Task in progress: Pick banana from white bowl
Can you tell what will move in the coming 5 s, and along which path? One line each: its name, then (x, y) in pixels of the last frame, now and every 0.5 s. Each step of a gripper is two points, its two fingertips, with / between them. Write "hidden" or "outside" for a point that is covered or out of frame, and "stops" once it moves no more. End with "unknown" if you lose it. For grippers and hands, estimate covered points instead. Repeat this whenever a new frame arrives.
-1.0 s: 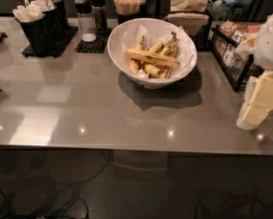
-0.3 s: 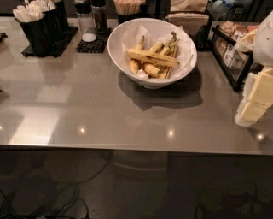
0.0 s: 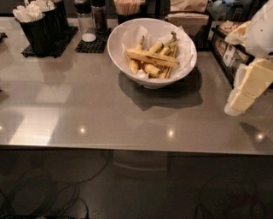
robot gripper: (231, 112)/(226, 39) (205, 100)/(199, 37) (192, 94)/(184, 35) (185, 92)/(177, 34) (183, 91)/(174, 34) (178, 87)/(172, 43) (171, 81)/(166, 38) (160, 73)/(156, 32) (151, 65)/(145, 28) (147, 65)/(143, 33) (143, 69)/(138, 39)

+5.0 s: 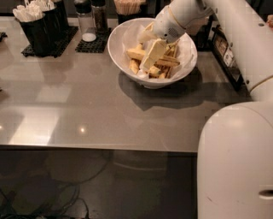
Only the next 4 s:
spotted yellow banana: (153, 58) (153, 58) (153, 58) (153, 58) (156, 58) (159, 58) (166, 56) (179, 53) (192, 51)
robot gripper: (143, 69)/(138, 39) (142, 71)/(139, 43) (141, 73)/(139, 47) (141, 73)/(140, 50) (144, 68)/(144, 52) (148, 64)/(148, 52) (156, 63)/(156, 48) (169, 62)/(172, 46) (181, 61)/(188, 44)

